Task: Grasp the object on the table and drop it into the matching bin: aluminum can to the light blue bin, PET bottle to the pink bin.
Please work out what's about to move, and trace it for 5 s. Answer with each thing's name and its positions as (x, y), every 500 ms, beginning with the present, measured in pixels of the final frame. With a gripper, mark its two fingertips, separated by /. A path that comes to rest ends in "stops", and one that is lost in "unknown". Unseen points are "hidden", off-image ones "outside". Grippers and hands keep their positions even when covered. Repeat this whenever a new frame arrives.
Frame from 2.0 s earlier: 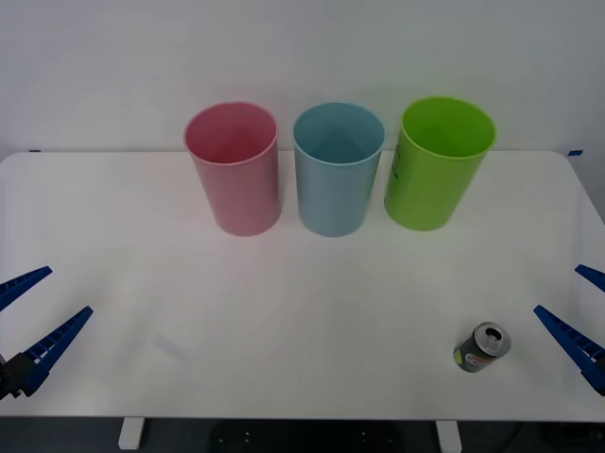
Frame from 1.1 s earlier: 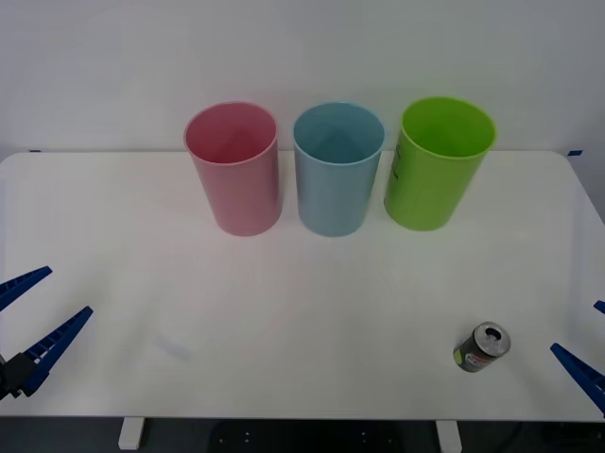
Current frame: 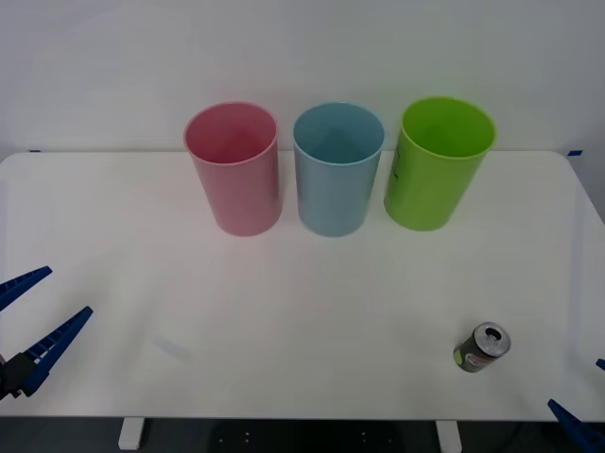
black aluminum soda can: (482, 347) (482, 347) (482, 347) (482, 347) (482, 347) (482, 347) (482, 347) (484, 338) (485, 326) (485, 299) (482, 274)
robot's right gripper: (556, 402)/(599, 365) (529, 416)/(569, 380) (508, 408)/(549, 373) (479, 387)/(520, 355) (458, 364)/(501, 336) (446, 345)/(489, 319) (446, 341)/(486, 318) (464, 329)/(470, 325) (467, 314)/(470, 312) (467, 290)/(470, 288) (462, 263)/(465, 260)

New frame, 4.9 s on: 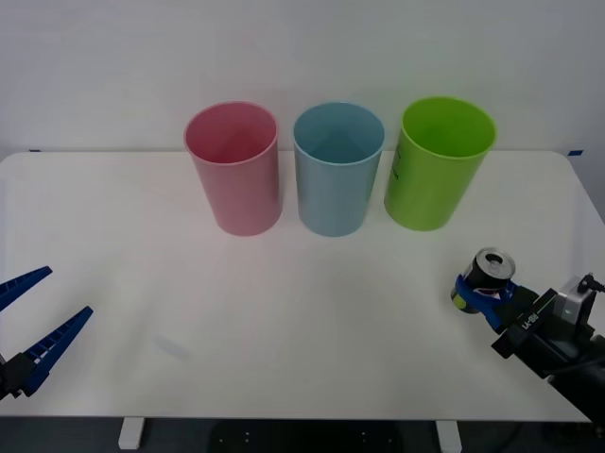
black aluminum soda can: (483, 280) (476, 235) (470, 189) (436, 139) (403, 100) (375, 86) (356, 78) (352, 79) hidden hidden hidden
robot's right gripper: (462, 269)/(465, 267) (458, 224)/(461, 221) (443, 179)/(446, 176) (417, 126)/(420, 123) (382, 94)/(385, 92) (357, 80)/(360, 78) (338, 72)/(341, 71) (328, 78)/(344, 69) (314, 87)/(358, 62) (331, 94)/(375, 68) (369, 139)/(412, 106)

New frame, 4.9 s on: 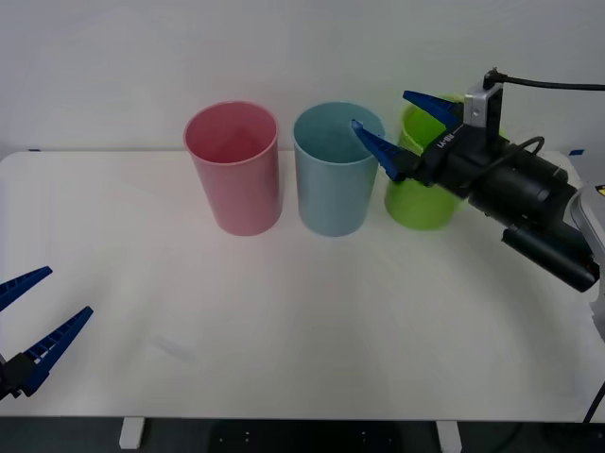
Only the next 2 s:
robot's right gripper: (358, 124)/(401, 93) (400, 181)/(442, 144) (442, 244)/(480, 194) (478, 284)/(512, 229) (493, 295)/(529, 243)

